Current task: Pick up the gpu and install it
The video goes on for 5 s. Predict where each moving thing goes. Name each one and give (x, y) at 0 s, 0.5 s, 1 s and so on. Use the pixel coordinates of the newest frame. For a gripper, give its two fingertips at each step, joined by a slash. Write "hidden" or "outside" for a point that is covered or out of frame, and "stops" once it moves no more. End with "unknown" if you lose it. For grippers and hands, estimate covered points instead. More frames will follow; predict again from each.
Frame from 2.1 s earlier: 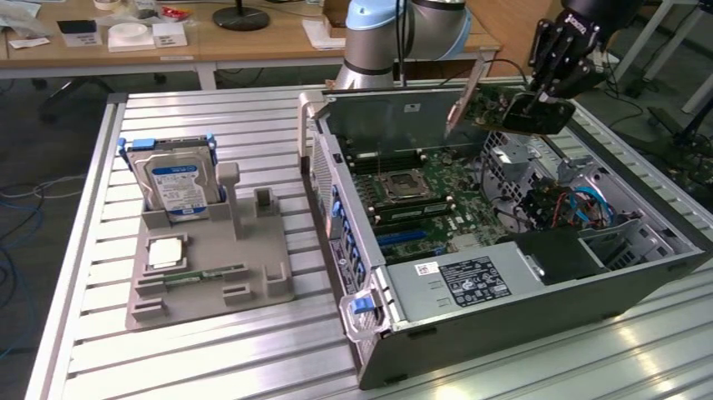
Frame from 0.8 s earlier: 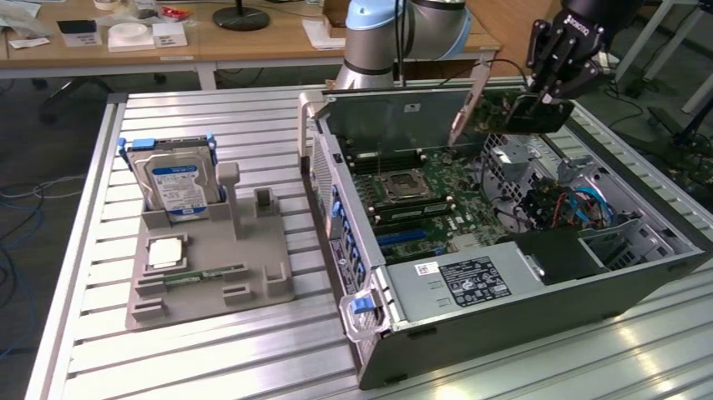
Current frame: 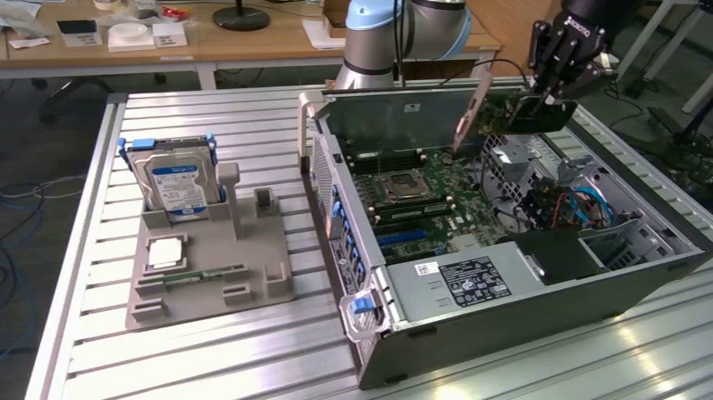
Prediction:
graphics card: (514, 111) (514, 112) (515, 112) (515, 112) (512, 113) (510, 113) (510, 113) (509, 116) (506, 119) (503, 123) (501, 127)
gripper: (530, 105)/(537, 112) (532, 105)/(538, 112) (531, 105)/(538, 112) (531, 105)/(537, 112) (529, 106)/(535, 113) (527, 107)/(534, 114) (527, 107)/(534, 114) (527, 107)/(534, 115) (525, 110)/(531, 118) (521, 114)/(528, 122) (517, 119)/(523, 127)

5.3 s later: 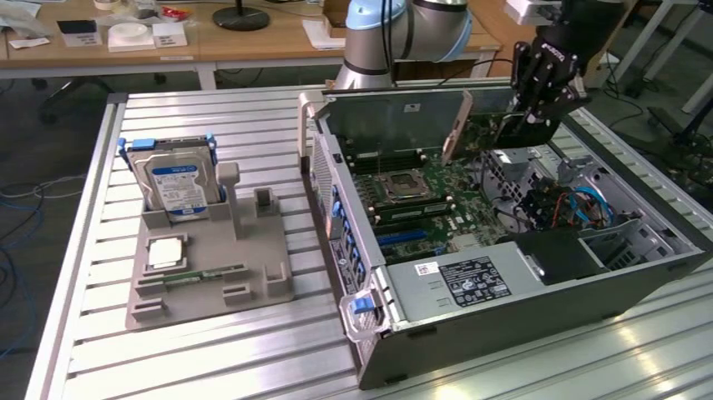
graphics card: (499, 129) (496, 132) (491, 135) (486, 139) (481, 143) (476, 147) (472, 151) (469, 154) (467, 157) stops
gripper: (515, 122)/(521, 129) (512, 124)/(518, 132) (507, 127)/(512, 134) (502, 130)/(507, 138) (497, 135)/(502, 143) (493, 139)/(498, 147) (489, 143)/(494, 151) (485, 146)/(490, 154) (483, 148)/(488, 156) stops

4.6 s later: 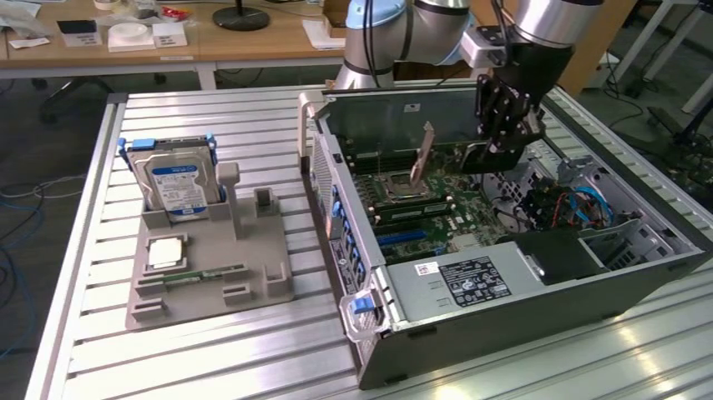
graphics card: (463, 159) (463, 159) (461, 159) (458, 161) (456, 162) (453, 164) (452, 164) (450, 165) stops
gripper: (480, 150)/(485, 158) (478, 151)/(483, 158) (478, 151)/(483, 159) (477, 151)/(481, 159) (473, 152)/(478, 160) (470, 155)/(475, 163) (467, 157)/(472, 165) stops

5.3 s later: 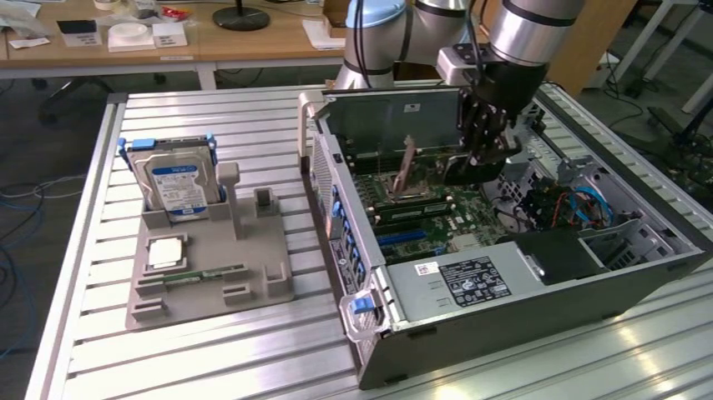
graphics card: (447, 169) (445, 170) (444, 171) (442, 172) (442, 172) (442, 172) (442, 173) (443, 177) (443, 181) stops
gripper: (462, 162)/(467, 170) (460, 163)/(465, 171) (459, 164)/(463, 173) (458, 165)/(462, 173) (458, 165)/(462, 173) (458, 165)/(462, 173) (457, 166)/(462, 175) (458, 168)/(463, 176) (460, 172)/(464, 180) stops

